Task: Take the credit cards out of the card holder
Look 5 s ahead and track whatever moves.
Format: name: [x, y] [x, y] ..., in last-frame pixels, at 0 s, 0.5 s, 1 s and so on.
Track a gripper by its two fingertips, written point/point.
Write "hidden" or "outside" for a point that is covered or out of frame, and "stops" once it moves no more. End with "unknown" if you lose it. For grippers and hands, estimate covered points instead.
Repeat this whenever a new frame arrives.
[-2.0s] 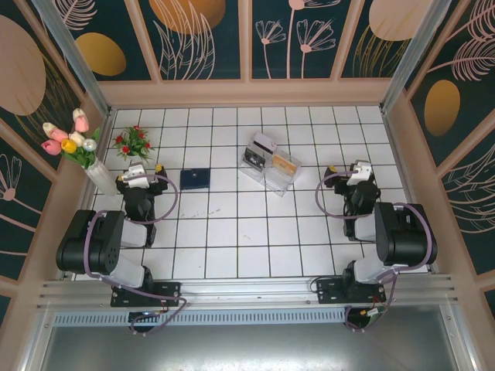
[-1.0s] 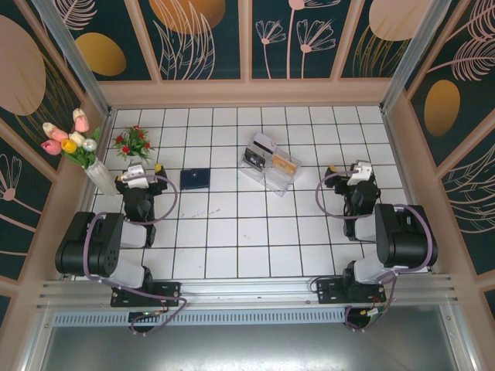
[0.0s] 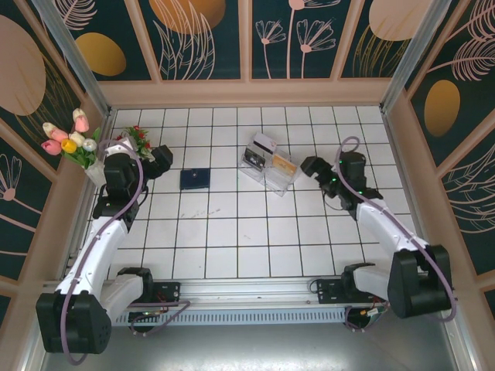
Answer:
navy blue card holder: [195, 179] [195, 179] [195, 179] [195, 179] [195, 179] [195, 179] [202, 185] [214, 198] [221, 206] [223, 210] [226, 213]
clear plastic organizer with cards: [270, 164] [270, 164] [270, 161] [270, 153] stops
robot's left gripper: [143, 158]/[165, 146] [152, 168]/[173, 156] [163, 171]/[183, 160] [178, 179]/[198, 168] [173, 179]/[196, 169] [179, 171]/[193, 165] [186, 175]/[195, 171] [207, 195]/[219, 192] [186, 200]/[201, 191] [202, 212]/[211, 203] [207, 210]/[214, 203]
robot's right gripper: [304, 161]/[320, 173] [286, 181]/[294, 188] [286, 171]/[292, 176] [292, 159]/[298, 163] [294, 153]/[307, 160] [291, 155]/[305, 162] [283, 160]/[297, 168] [267, 167]/[283, 173] [230, 174]/[239, 175] [222, 187]/[228, 187] [230, 202]/[235, 203]

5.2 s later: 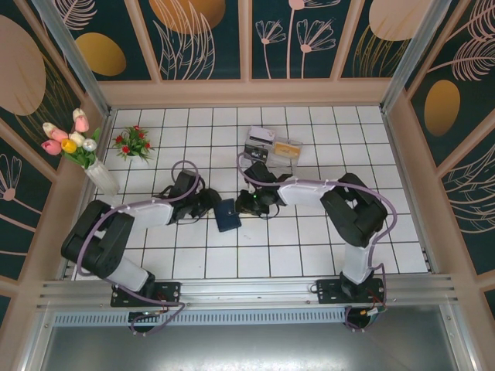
navy blue card holder: [227, 215] [229, 215] [230, 214] [232, 212] [233, 211] [233, 210] [232, 210] [230, 210] [232, 207] [232, 198] [229, 196]
robot's left gripper: [214, 203]/[221, 198] [215, 209]/[222, 204] [220, 219]/[226, 215] [224, 215]/[226, 214] [226, 211]/[227, 211] [226, 211]/[226, 211] [224, 211]/[225, 210] [212, 208]/[225, 201] [203, 204]/[224, 193] [203, 191]/[225, 180] [202, 193]/[223, 182]
robot's right gripper: [236, 207]/[241, 207] [236, 199]/[244, 199] [233, 208]/[240, 208] [233, 204]/[241, 204] [230, 203]/[239, 203] [231, 205]/[240, 204] [251, 207]/[259, 207] [243, 202]/[250, 202] [245, 194]/[247, 194] [238, 179]/[240, 179] [241, 178]/[242, 178]

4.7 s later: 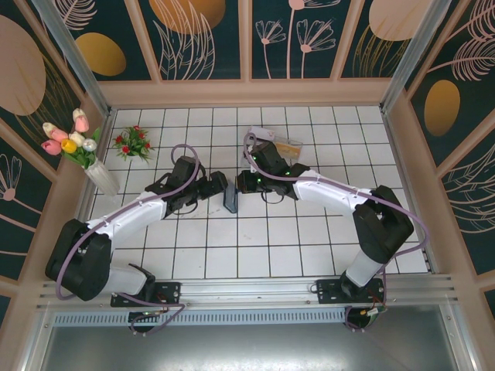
robot's left gripper: [202, 191]/[224, 180] [206, 192]/[224, 183] [220, 193]/[226, 190] [219, 197]/[228, 192] [224, 199]/[235, 193] [232, 195]/[243, 189] [248, 197]/[260, 191] [248, 197]/[260, 192] [248, 198]/[257, 194] [248, 198]/[252, 197] [238, 195]/[243, 194]
robot's right gripper: [237, 179]/[239, 179] [250, 180]/[251, 179] [255, 181]/[256, 181] [256, 183]/[258, 183] [257, 184]/[258, 184] [258, 184]/[260, 184] [268, 178]/[276, 180] [267, 175]/[274, 177] [260, 178]/[265, 179] [255, 181]/[256, 181] [252, 187]/[253, 187]

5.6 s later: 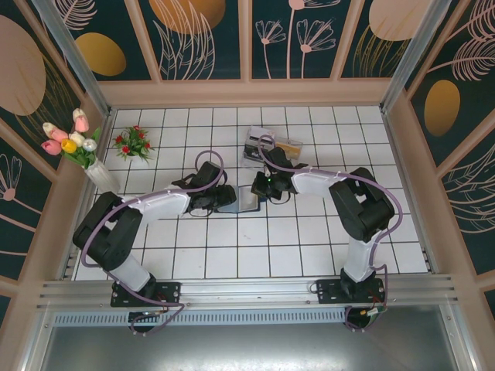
robot's left gripper: [223, 199]/[233, 195] [220, 200]/[233, 196] [227, 200]/[237, 196] [231, 199]/[242, 196] [238, 196]/[246, 193] [246, 193]/[253, 191] [249, 195]/[255, 193] [247, 195]/[252, 193] [241, 197]/[246, 196] [228, 191]/[236, 190] [244, 186]/[248, 185]

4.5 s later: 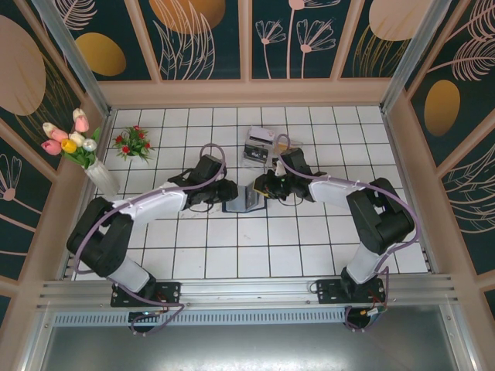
navy blue card holder: [244, 198] [244, 198] [244, 198] [243, 199] [240, 203] stops
black credit card: [251, 196] [251, 196] [251, 196] [250, 196] [247, 201] stops
robot's left gripper: [229, 192]/[236, 190] [243, 186]/[247, 185] [246, 196]/[248, 195] [245, 197]/[247, 197] [240, 204]/[242, 204] [238, 206]/[241, 205] [235, 197]/[238, 196] [239, 200]/[242, 199] [242, 203]/[245, 202] [241, 198]/[242, 197] [236, 200]/[237, 199]
robot's right gripper: [253, 184]/[256, 186] [254, 183]/[257, 185] [254, 184]/[257, 185] [256, 182]/[260, 184] [260, 178]/[264, 180] [248, 182]/[251, 182] [244, 182]/[245, 182] [243, 191]/[244, 191] [251, 190]/[253, 190] [248, 183]/[250, 183] [243, 195]/[243, 195]

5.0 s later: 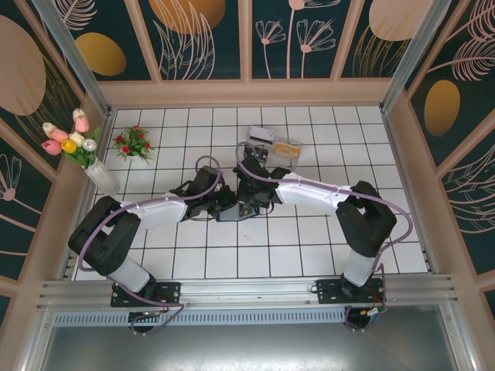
black credit card: [245, 204] [248, 205] [247, 205] [245, 205] [244, 205] [244, 204] [244, 204] [241, 203] [226, 196] [227, 163] [239, 143]
robot's left gripper: [236, 200]/[238, 199] [244, 201]/[247, 200] [241, 202]/[245, 201] [239, 202]/[244, 200] [236, 202]/[241, 199] [240, 203]/[243, 201] [238, 205]/[241, 203] [237, 202]/[237, 202] [223, 195]/[223, 195] [223, 164]/[224, 164] [233, 146]/[233, 145]
robot's right gripper: [243, 195]/[243, 195] [253, 198]/[254, 198] [252, 199]/[255, 199] [253, 200]/[256, 201] [253, 199]/[255, 200] [250, 199]/[253, 199] [250, 199]/[252, 199] [250, 198]/[252, 199] [249, 197]/[252, 198] [249, 153]/[258, 156] [250, 142]/[254, 146]

